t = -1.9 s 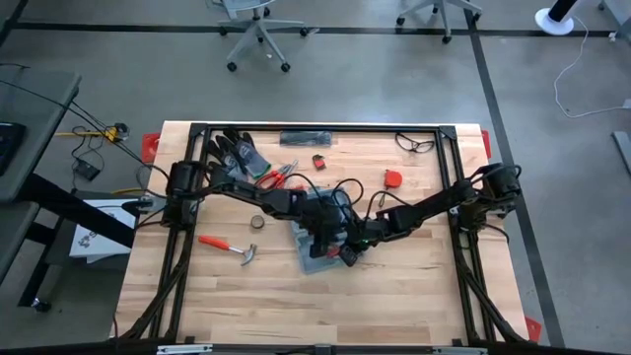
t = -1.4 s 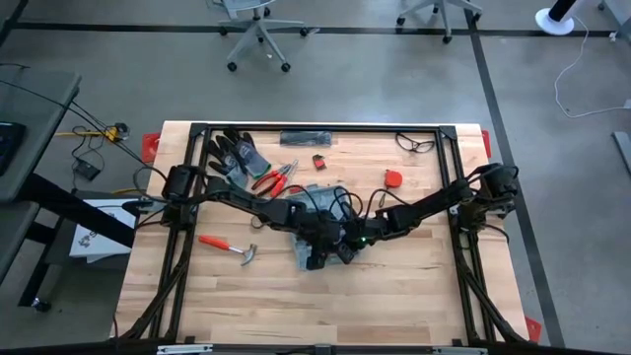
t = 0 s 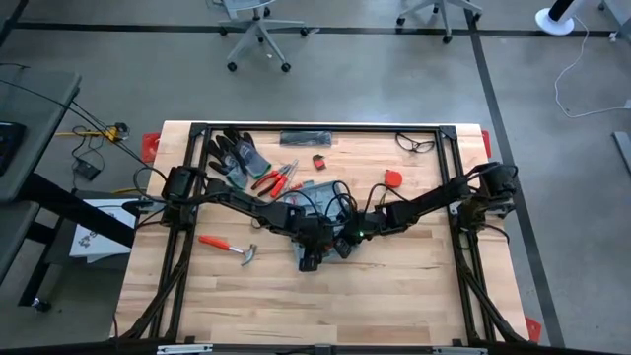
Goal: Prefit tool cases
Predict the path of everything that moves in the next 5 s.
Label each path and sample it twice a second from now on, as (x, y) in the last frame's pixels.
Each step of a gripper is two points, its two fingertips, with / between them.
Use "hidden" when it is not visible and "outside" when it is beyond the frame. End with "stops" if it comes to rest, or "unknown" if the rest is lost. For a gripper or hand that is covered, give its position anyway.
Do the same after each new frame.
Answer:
robot's left gripper: (325, 250)/(325, 250) (333, 243)/(333, 243) (331, 250)/(331, 250) (330, 253)/(330, 253) (329, 252)/(329, 252) (332, 249)/(332, 249) (331, 242)/(331, 242) (330, 235)/(330, 235) (329, 236)/(329, 236) (330, 236)/(330, 236) (323, 232)/(323, 232)

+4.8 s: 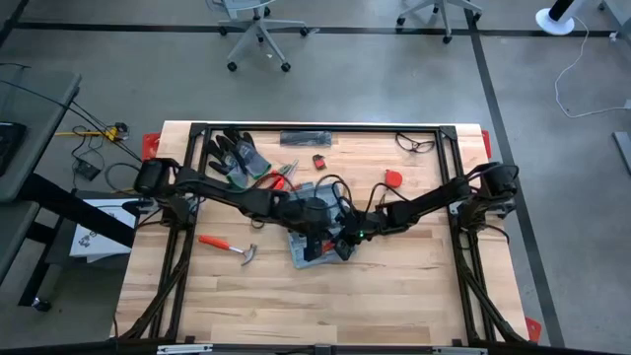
gray plastic tool case: (318, 224) (318, 224) (318, 224) (318, 225) (314, 229) (314, 231) (320, 227) (337, 228) (344, 228) stops
red-handled screwdriver: (328, 247) (328, 247) (328, 247) (328, 247) (324, 252) (323, 254) (331, 249) (345, 250) stops
robot's left gripper: (333, 236)/(333, 236) (311, 230)/(311, 230) (311, 228)/(311, 228) (311, 227)/(311, 227) (311, 230)/(311, 230) (311, 232)/(311, 232) (309, 246)/(309, 246) (323, 250)/(323, 250) (328, 245)/(328, 245) stops
robot's right gripper: (332, 241)/(332, 241) (331, 241)/(331, 241) (330, 243)/(330, 243) (330, 244)/(330, 244) (331, 253)/(331, 253) (333, 253)/(333, 253) (338, 239)/(338, 239) (350, 232)/(350, 232) (356, 244)/(356, 244) (354, 253)/(354, 253) (351, 255)/(351, 255)

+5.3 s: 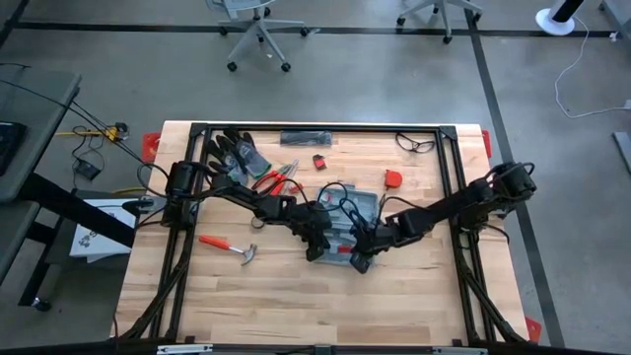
gray plastic tool case: (346, 228) (346, 227) (344, 225) (347, 222) (347, 219) (347, 218) (345, 218) (343, 218) (340, 219) stops
red-handled screwdriver: (347, 250) (348, 253) (349, 248) (352, 246) (355, 241) (356, 241) (353, 241) (350, 242) (347, 243) stops
robot's left gripper: (328, 246)/(328, 246) (330, 245)/(330, 245) (330, 243)/(330, 243) (339, 238)/(339, 238) (338, 238)/(338, 238) (340, 232)/(340, 232) (344, 226)/(344, 226) (341, 235)/(341, 235) (331, 226)/(331, 226) (299, 231)/(299, 231) (309, 245)/(309, 245)
robot's right gripper: (351, 250)/(351, 250) (352, 257)/(352, 257) (353, 249)/(353, 249) (352, 255)/(352, 255) (357, 248)/(357, 248) (361, 245)/(361, 245) (360, 243)/(360, 243) (358, 238)/(358, 238) (355, 245)/(355, 245) (353, 243)/(353, 243) (349, 245)/(349, 245)

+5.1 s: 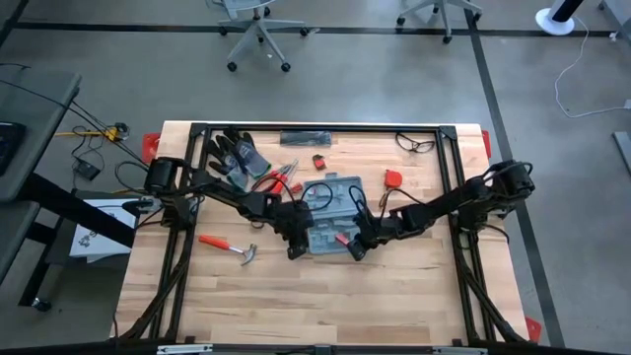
robot's left gripper: (309, 245)/(309, 245) (309, 244)/(309, 244) (309, 244)/(309, 244) (310, 244)/(310, 244) (331, 217)/(331, 217) (337, 220)/(337, 220) (334, 227)/(334, 227) (334, 225)/(334, 225) (321, 226)/(321, 226) (301, 242)/(301, 242) (303, 245)/(303, 245)
robot's right gripper: (349, 246)/(349, 246) (350, 233)/(350, 233) (354, 239)/(354, 239) (351, 230)/(351, 230) (349, 236)/(349, 236) (351, 235)/(351, 235) (350, 227)/(350, 227) (350, 227)/(350, 227) (350, 230)/(350, 230) (348, 229)/(348, 229) (346, 235)/(346, 235)

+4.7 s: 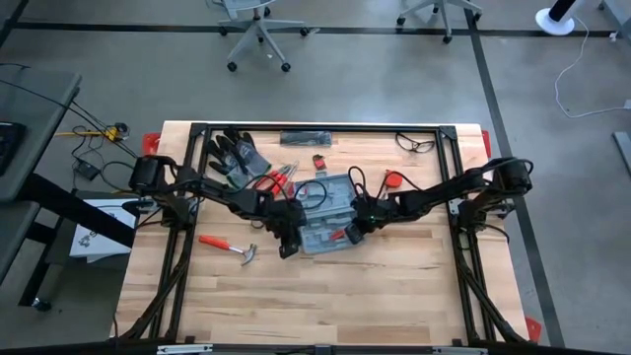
gray plastic tool case: (325, 214) (331, 217) (336, 218) (341, 215) (343, 216) (343, 216) (342, 216) (340, 217) (339, 217) stops
robot's left gripper: (301, 244)/(301, 244) (304, 245)/(304, 245) (306, 241)/(306, 241) (310, 229)/(310, 229) (319, 239)/(319, 239) (331, 232)/(330, 238) (332, 225)/(331, 240) stops

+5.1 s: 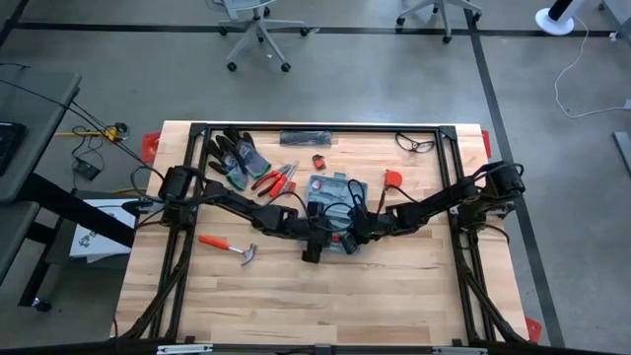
robot's left gripper: (331, 224)/(331, 239) (337, 241)/(337, 252) (326, 249)/(326, 249) (324, 245)/(324, 245) (304, 245)/(304, 245) stops
robot's right gripper: (341, 239)/(341, 239) (341, 239)/(341, 239) (341, 238)/(341, 238) (318, 232)/(318, 232) (313, 231)/(313, 231) (309, 235)/(309, 235) (309, 238)/(309, 238) (300, 246)/(300, 246) stops

